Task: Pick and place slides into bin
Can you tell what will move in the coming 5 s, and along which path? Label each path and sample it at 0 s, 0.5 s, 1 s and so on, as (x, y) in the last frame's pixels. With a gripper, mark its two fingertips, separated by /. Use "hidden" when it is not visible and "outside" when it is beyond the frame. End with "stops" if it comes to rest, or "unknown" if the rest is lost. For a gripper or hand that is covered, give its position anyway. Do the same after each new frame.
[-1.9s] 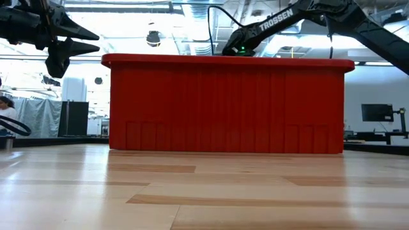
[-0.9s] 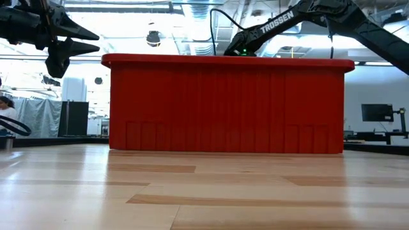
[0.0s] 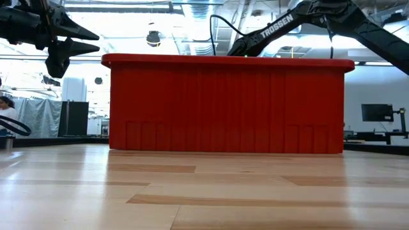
robot's right gripper: (251, 120)/(251, 120) (250, 120)/(250, 119) (250, 120)/(250, 119) (250, 121)/(250, 119) (252, 123)/(251, 118) (254, 123)/(253, 118) (250, 114)/(249, 110) (252, 104)/(251, 102) (235, 65)/(237, 66) (233, 1)/(238, 7) outside

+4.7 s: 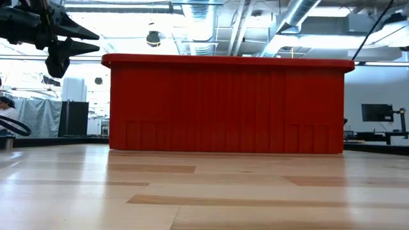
robot's left gripper: (100, 47)/(99, 38) (100, 47)/(99, 38) (100, 47)/(99, 38) (98, 25)/(94, 16) (95, 27)/(92, 20) (90, 26)/(84, 18) (81, 24)/(73, 14) outside (71, 17)/(59, 7) outside outside
robot's right gripper: outside outside outside outside outside (314, 18)/(305, 31) (318, 17)/(308, 29) outside outside/(349, 7) (383, 3)/(361, 19) outside/(396, 8)

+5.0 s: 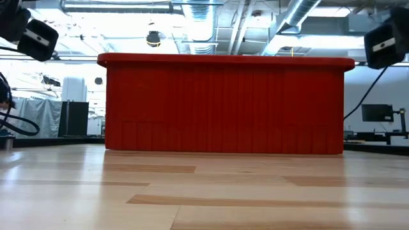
robot's left gripper: outside outside outside outside outside (38, 14)/(19, 1) outside outside stops
robot's right gripper: outside/(396, 8) outside outside outside/(346, 6) (354, 11)/(340, 20) (379, 22)/(361, 32) stops

